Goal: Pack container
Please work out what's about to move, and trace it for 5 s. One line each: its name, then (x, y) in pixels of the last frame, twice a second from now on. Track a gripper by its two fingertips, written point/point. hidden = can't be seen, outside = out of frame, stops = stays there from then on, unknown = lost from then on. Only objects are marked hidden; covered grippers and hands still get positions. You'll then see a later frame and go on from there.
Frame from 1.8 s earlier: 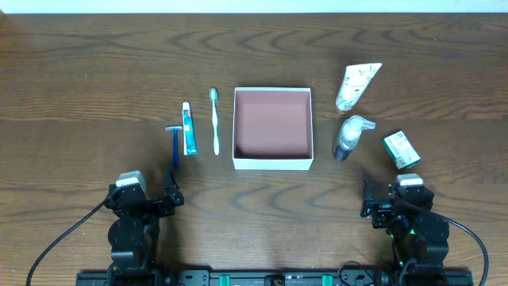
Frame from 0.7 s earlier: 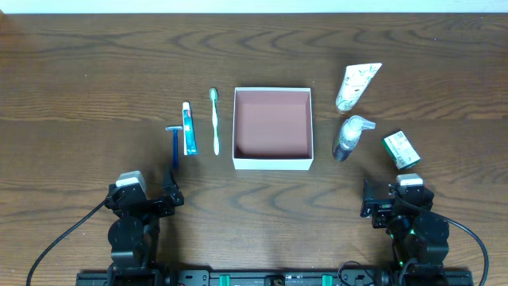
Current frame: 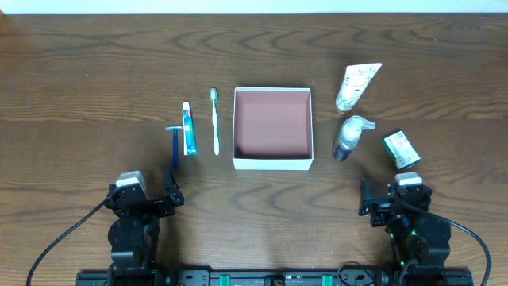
robot's left gripper: (128, 175)/(168, 167) (127, 168)/(167, 160) (120, 130)/(163, 120) (89, 115)/(131, 98) (88, 123)/(130, 106) stops
robot's right gripper: (363, 179)/(405, 174) (351, 170)/(390, 157) (355, 131)/(394, 123) (352, 77)/(391, 69) (348, 110)/(386, 111) (341, 124)/(377, 127) (337, 129)/(372, 134) (339, 126)/(363, 131) (341, 123)/(357, 126) (345, 125)/(361, 128) (349, 116)/(366, 120)

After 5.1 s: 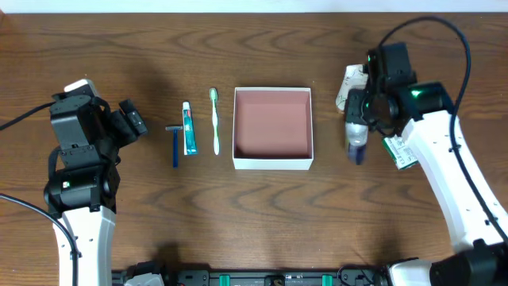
clear pump bottle with blue liquid: (358, 134) (309, 124) (279, 125) (264, 112) (258, 110) (254, 106) stops
robot's right gripper: (347, 108)/(363, 110) (302, 80)/(309, 80) (272, 86)/(279, 84) (250, 75)/(256, 73) (243, 73)/(249, 71) (241, 73)/(250, 69) (237, 93)/(263, 80) (242, 101)/(271, 86) (305, 70)/(345, 66) (346, 67)/(377, 75) (356, 56)/(380, 79)

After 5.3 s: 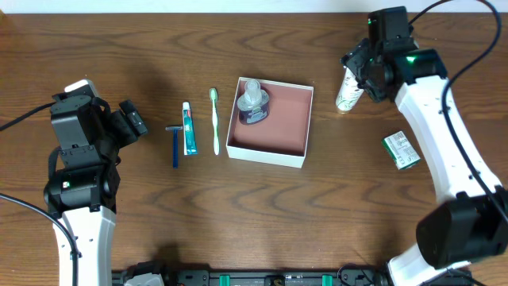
white lotion tube: (356, 85) (355, 85) (354, 86) (344, 81) (320, 78) (300, 90) (290, 93) (286, 94) stops
robot's right gripper: (352, 59)/(372, 83) (355, 70)/(362, 78) (359, 76)/(359, 76) (351, 73)/(351, 73) (326, 82)/(326, 82) (309, 84)/(309, 84) (291, 81)/(298, 82) (279, 74)/(305, 74) (362, 68)/(411, 76) (406, 106)/(453, 102) (397, 129)/(433, 125)

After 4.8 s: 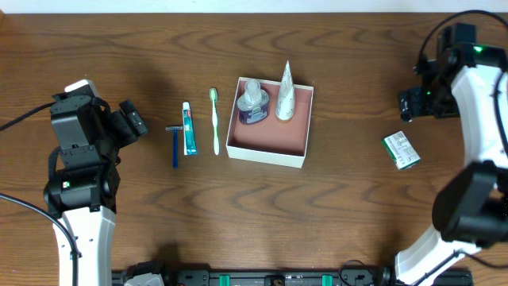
green and white soap box: (401, 150) (401, 150) (401, 150) (399, 152) (387, 149) (340, 126) (294, 124) (279, 130) (265, 136) (253, 138) (252, 134)
robot's left gripper: (88, 124)/(130, 106) (88, 124)/(130, 106) (88, 123)/(130, 106) (88, 124)/(130, 106) (88, 124)/(130, 106) (88, 124)/(130, 106) (88, 124)/(130, 106) (88, 124)/(130, 106) (88, 124)/(130, 106) (92, 125)/(134, 107) (110, 137)/(149, 122)
robot's right gripper: (404, 117)/(444, 114) (391, 135)/(422, 130) (384, 153)/(414, 146) (388, 153)/(407, 150) (376, 148)/(395, 149) (328, 114)/(347, 111) (271, 123)/(291, 118) (267, 122)/(287, 117) (268, 126)/(291, 120) (292, 107)/(329, 103) (433, 70)/(479, 94)

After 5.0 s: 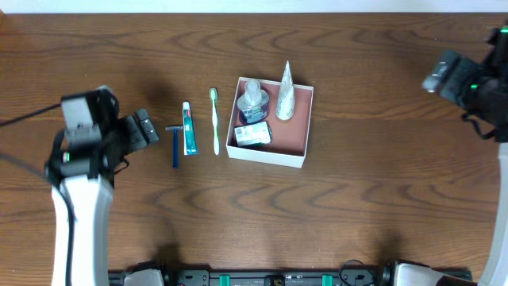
blue razor: (175, 145) (175, 145) (175, 145) (173, 145) (171, 140) (168, 135) (166, 130) (233, 122) (264, 131) (283, 137) (283, 137)
robot's left gripper: (110, 137)/(149, 122) (141, 134)/(175, 130) (150, 144)/(178, 143) (159, 146)/(174, 145) (161, 147)/(175, 147) (169, 147)/(170, 147) (165, 131)/(167, 131) (231, 119)/(232, 119) (265, 125)/(267, 126) (235, 106)/(255, 110) (168, 114)/(191, 112)

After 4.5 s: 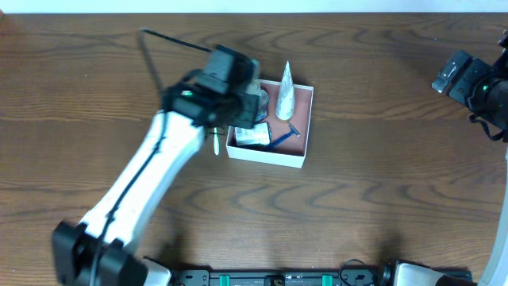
teal toothpaste tube: hidden hidden (189, 130) (188, 127) (203, 122) (247, 118) (261, 128) (270, 134) stops
robot's left gripper: (235, 106)/(255, 110) (168, 114)/(191, 112) (181, 132)/(198, 131) (187, 133)/(190, 133) (192, 108)/(196, 108) (245, 116)/(249, 117) (260, 119)/(272, 124) (215, 109)/(239, 116) (196, 113)/(217, 115) (207, 122)/(217, 123) (209, 124)/(211, 125)

